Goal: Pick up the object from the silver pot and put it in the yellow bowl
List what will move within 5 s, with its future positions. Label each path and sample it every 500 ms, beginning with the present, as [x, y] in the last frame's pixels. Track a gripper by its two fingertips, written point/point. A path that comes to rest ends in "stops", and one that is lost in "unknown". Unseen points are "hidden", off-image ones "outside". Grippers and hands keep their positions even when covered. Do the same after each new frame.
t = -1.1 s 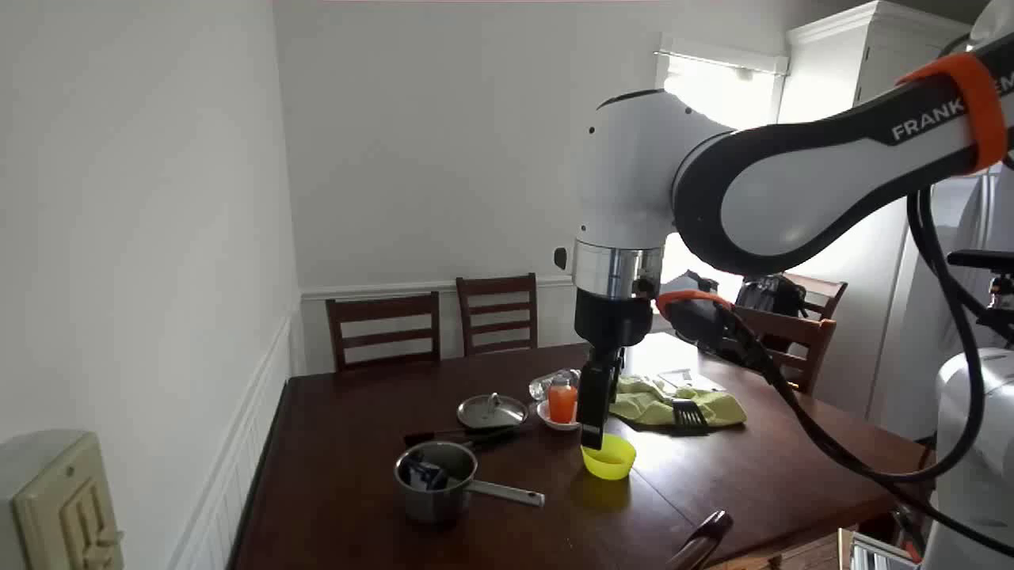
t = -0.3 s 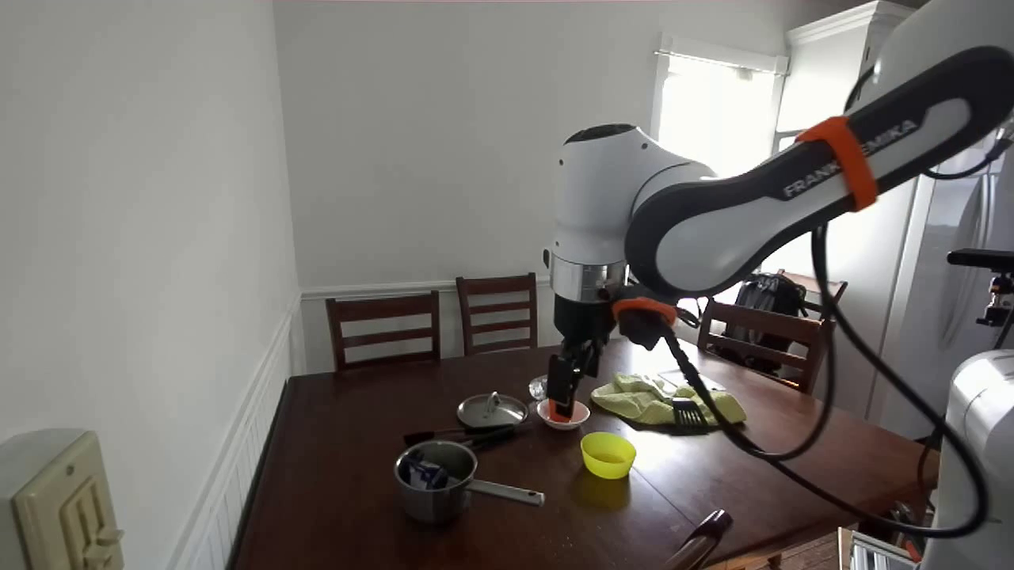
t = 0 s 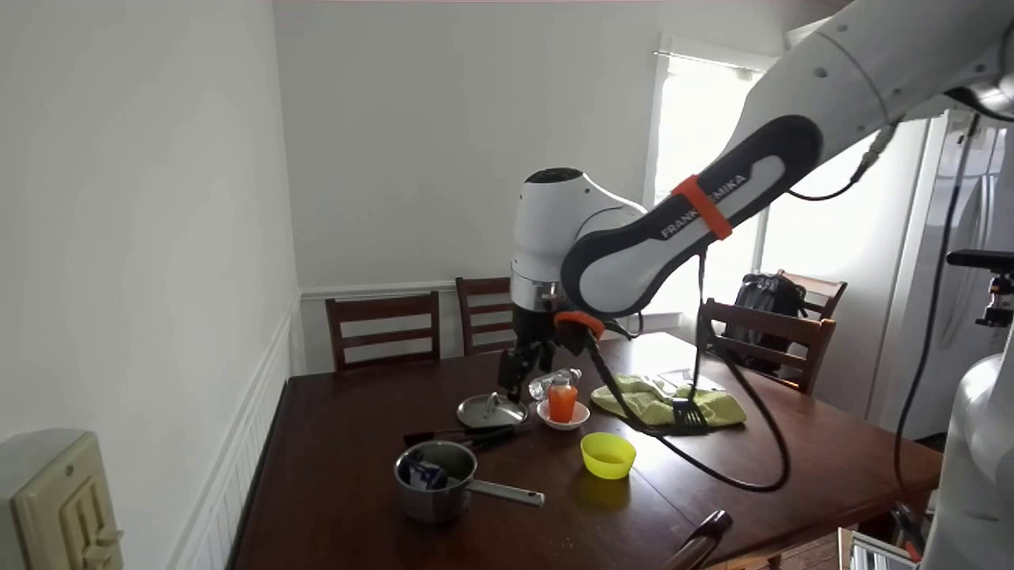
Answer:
dark blue and white packet: [425, 475] [425, 475] [425, 475] [425, 475] [425, 475] [426, 476] [443, 468] [475, 453] [507, 437] [541, 430] [578, 430]
gripper: [544, 370]/[515, 398] [488, 389]/[457, 412] [482, 404]/[451, 426] [460, 436]/[432, 462] [426, 436]/[399, 463] [431, 452]/[410, 472] [431, 466]/[425, 472] [413, 436]/[409, 439] [473, 397]/[469, 400] [543, 428]/[538, 429] [557, 427]/[552, 429]

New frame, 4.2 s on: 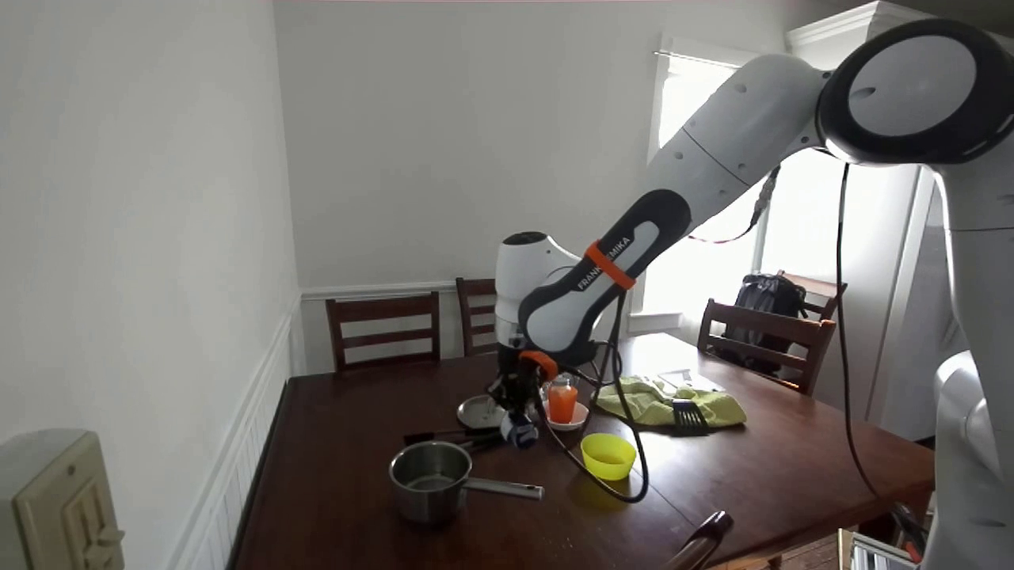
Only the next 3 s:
dark blue and white packet: [520, 431] [556, 430] [592, 430] [622, 430] [626, 437] [621, 446] [612, 455]
gripper: [515, 414]/[510, 416] [542, 426]/[538, 428] [582, 424]/[577, 425] [621, 411]/[616, 412] [625, 420]/[620, 420] [620, 428]/[615, 428] [609, 433]/[596, 434]

